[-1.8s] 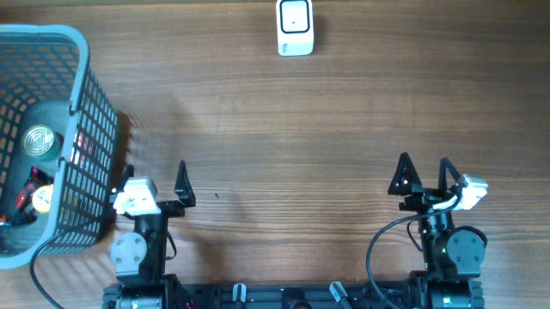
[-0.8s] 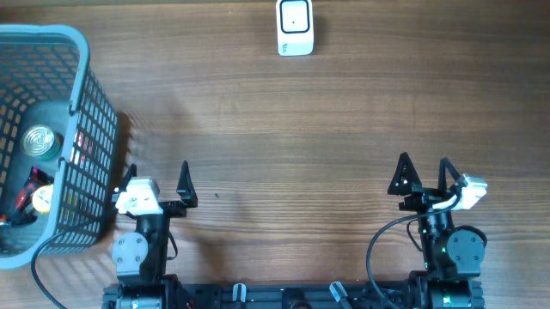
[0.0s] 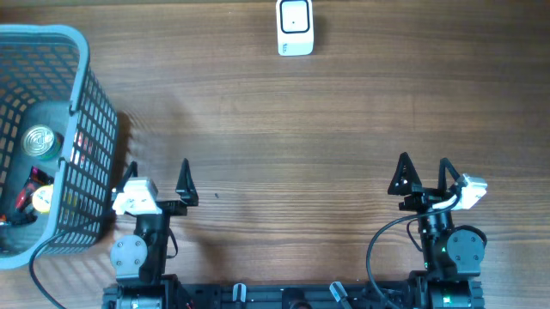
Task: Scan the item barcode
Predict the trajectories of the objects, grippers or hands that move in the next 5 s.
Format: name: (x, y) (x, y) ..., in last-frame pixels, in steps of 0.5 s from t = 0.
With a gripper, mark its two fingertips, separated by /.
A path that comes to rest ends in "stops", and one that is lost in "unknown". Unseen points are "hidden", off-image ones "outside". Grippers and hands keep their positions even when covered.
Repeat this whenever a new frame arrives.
robot's left gripper: (136, 163)/(182, 160) (130, 127)/(179, 123) outside (14, 208)/(8, 160) (51, 227)/(46, 185) (53, 224)/(48, 183) (58, 215)/(55, 189) (35, 202)/(26, 169) (61, 215)/(58, 185) (61, 208)/(59, 190) (30, 148)/(22, 125)

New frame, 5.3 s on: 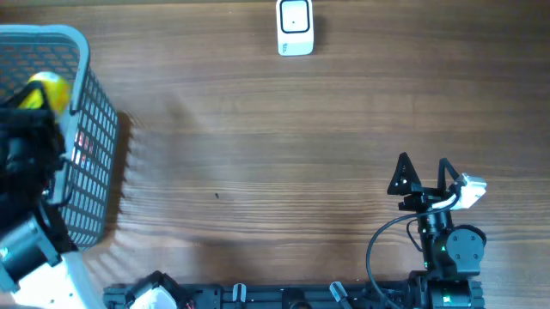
yellow bottle: (46, 93) (215, 112) (229, 149) stops
small red and white box: (82, 149) (82, 149) (82, 149) (82, 149) (82, 149) (82, 149) (51, 118) (24, 93) hidden hidden (274, 143)
robot's left gripper: (44, 107)/(37, 86) (214, 129)/(231, 119) (218, 155)/(243, 148) (99, 69)/(158, 42) (4, 152)/(14, 103) (70, 152)/(98, 122) (86, 155)/(90, 152) (26, 37)/(31, 29) (285, 86)/(292, 86) (271, 137)/(284, 137) (47, 14)/outside

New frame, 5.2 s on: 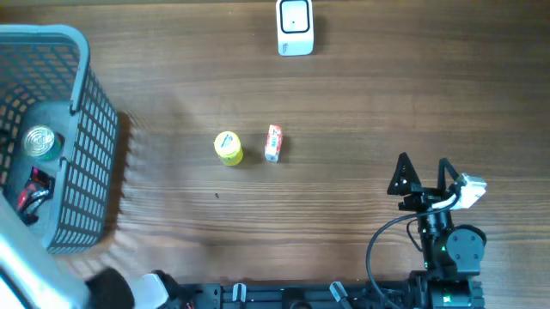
green tin can: (41, 142) (41, 142) (41, 142) (42, 142) (45, 142) (45, 141) (36, 122) hidden hidden hidden (303, 149)
robot's left gripper: outside (10, 150)/(18, 107) (34, 162)/(43, 124) (39, 166)/(47, 128) (38, 159)/(44, 125) (42, 160)/(46, 136) (32, 136)/(34, 107) (51, 78)/(52, 43) (287, 84)/(314, 69) (302, 155)/(327, 153) (302, 88)/(352, 82)

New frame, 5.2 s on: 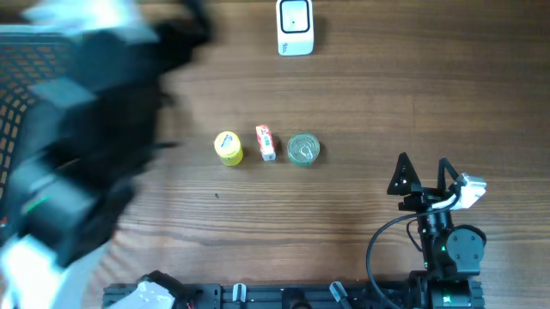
black and red packet: hidden (29, 198) hidden hidden hidden hidden hidden hidden hidden (70, 144) (70, 144)
robot's left gripper: (109, 10)/outside (24, 173)/(15, 121) (27, 213)/outside (16, 206)/outside (33, 205)/(8, 169) (30, 215)/(11, 189) (30, 201)/(26, 195) (64, 160)/(64, 160) (94, 151)/(87, 124) (71, 162)/(66, 140) (68, 159)/(61, 138)

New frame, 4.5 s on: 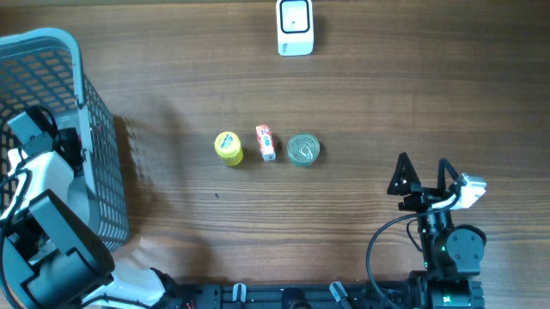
small red and white box: (266, 142) (266, 142) (266, 142) (266, 142) (266, 142) (266, 142) (258, 150) (254, 154) stops
black and red packet: (70, 144) (70, 144) (70, 140) (88, 123) (147, 92) (206, 60) (259, 96) (283, 118) stops
robot's left gripper: (73, 162)/(67, 139) (67, 158)/(61, 137) (62, 144)/(62, 144) (44, 124)/(44, 124) outside (164, 38)/(164, 38) (269, 95)/(269, 95) (269, 56)/(270, 34) outside (241, 16)/(290, 17) (262, 89)/(303, 98)

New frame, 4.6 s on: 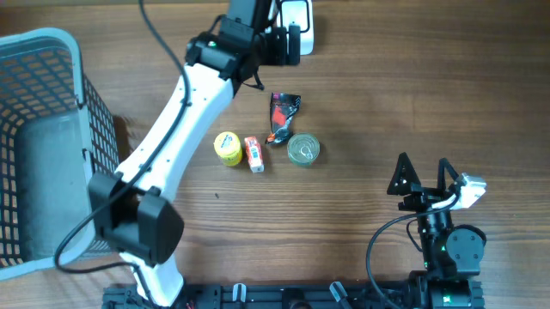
black and red packet: (283, 118) (282, 118) (281, 119) (280, 120) (281, 119) (280, 117) (278, 77) (278, 23) (291, 13) (287, 13) (291, 22)
robot's left gripper: (253, 39)/(297, 41) (255, 94)/(295, 103) (261, 111)/(297, 122) (256, 107)/(284, 118) (267, 115)/(283, 119) (275, 111)/(279, 111) (287, 89)/(287, 89) (278, 10)/(278, 10) outside outside outside

